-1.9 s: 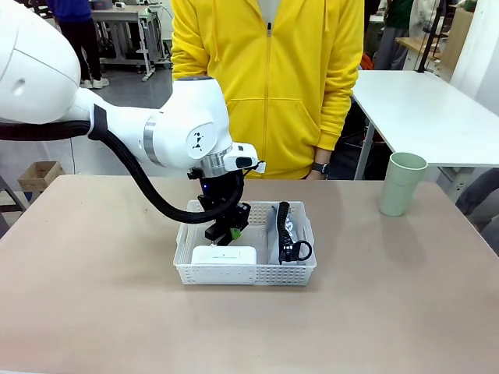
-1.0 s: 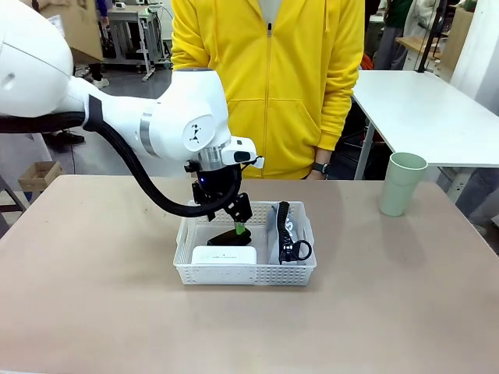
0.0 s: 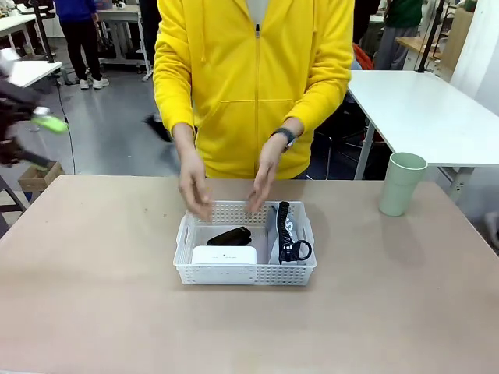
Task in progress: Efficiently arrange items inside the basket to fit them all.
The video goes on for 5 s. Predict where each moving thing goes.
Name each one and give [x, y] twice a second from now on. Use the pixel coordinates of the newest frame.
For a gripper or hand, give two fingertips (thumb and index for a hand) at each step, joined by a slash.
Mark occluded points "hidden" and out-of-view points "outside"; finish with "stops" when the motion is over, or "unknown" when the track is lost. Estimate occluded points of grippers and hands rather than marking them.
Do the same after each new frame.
black stapler: [229, 238] [228, 243] [224, 248] stops
hand on the left: [207, 201]/[209, 219] [216, 225]/[214, 237] [213, 209]/[219, 223] [197, 160]/[201, 168] [180, 176]/[178, 186] [174, 182]/[170, 193] [175, 182]/[172, 193] [177, 182]/[174, 193] [185, 181]/[182, 192] [201, 179]/[197, 191] [209, 178]/[205, 190]
hand on the right: [256, 196]/[249, 212] [256, 215]/[254, 238] [255, 209]/[255, 234] [261, 169]/[244, 179] [276, 178]/[275, 190] [283, 183]/[288, 195] [284, 184]/[288, 196] [285, 184]/[290, 197] [293, 184]/[297, 196] [304, 183]/[309, 195] [309, 182]/[313, 194]
robot's left gripper: [57, 132]/[46, 164] outside outside stops
robot's right gripper: outside outside outside outside outside outside outside outside [476, 183]/[467, 197] [473, 185]/[464, 199] [450, 196]/[442, 210]

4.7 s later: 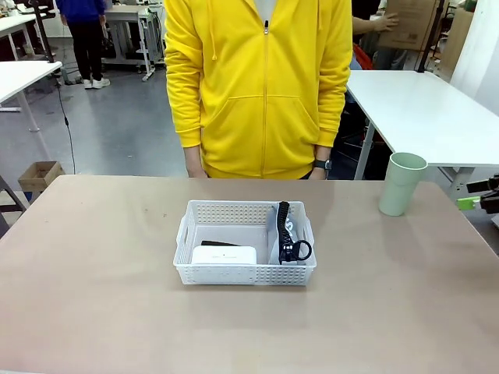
light green cup: [402, 184] [402, 184] [402, 184] [402, 184] [402, 184] [402, 183] [401, 183] [404, 179] [409, 173] [415, 166] [427, 180]
robot's right gripper: [465, 191]/[456, 204] [442, 200]/[434, 215] [425, 210]/[420, 227] [415, 207]/[408, 224] [409, 201]/[398, 213] [394, 193]/[384, 205] [394, 178]/[386, 190] [398, 166]/[391, 177] [393, 169]/[389, 176] [404, 156]/[400, 161] [420, 176]/[421, 179]

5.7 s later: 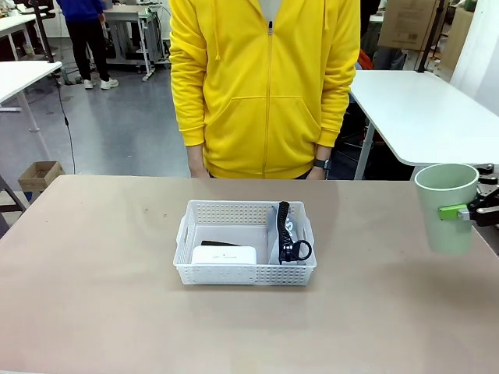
light green cup: [448, 207] [373, 173] [319, 158] [296, 172] [272, 186] [247, 189] [222, 197] [220, 213] [223, 218] [227, 223] [229, 227]
robot's right gripper: [429, 190]/[437, 212] [390, 147]/[389, 171] [277, 157]/[269, 187] [243, 197]/[236, 226] [243, 195]/[237, 224] [234, 175]/[227, 204] [210, 189]/[200, 213] [212, 204]/[201, 226] [221, 211]/[212, 233] [222, 214]/[214, 238] [222, 213]/[215, 239]

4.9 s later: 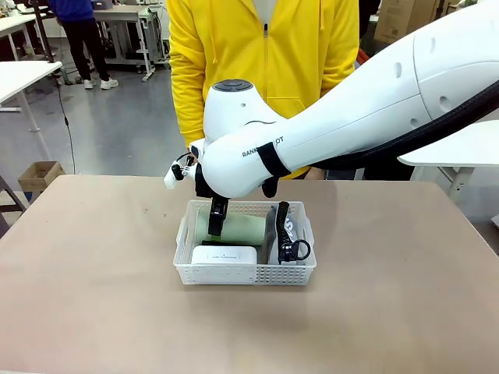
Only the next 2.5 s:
robot's right gripper: [222, 214]/[215, 239] [223, 207]/[215, 233] [260, 179]/[250, 203] [377, 194]/[371, 201] [437, 197]/[444, 188] [429, 196]/[432, 191]

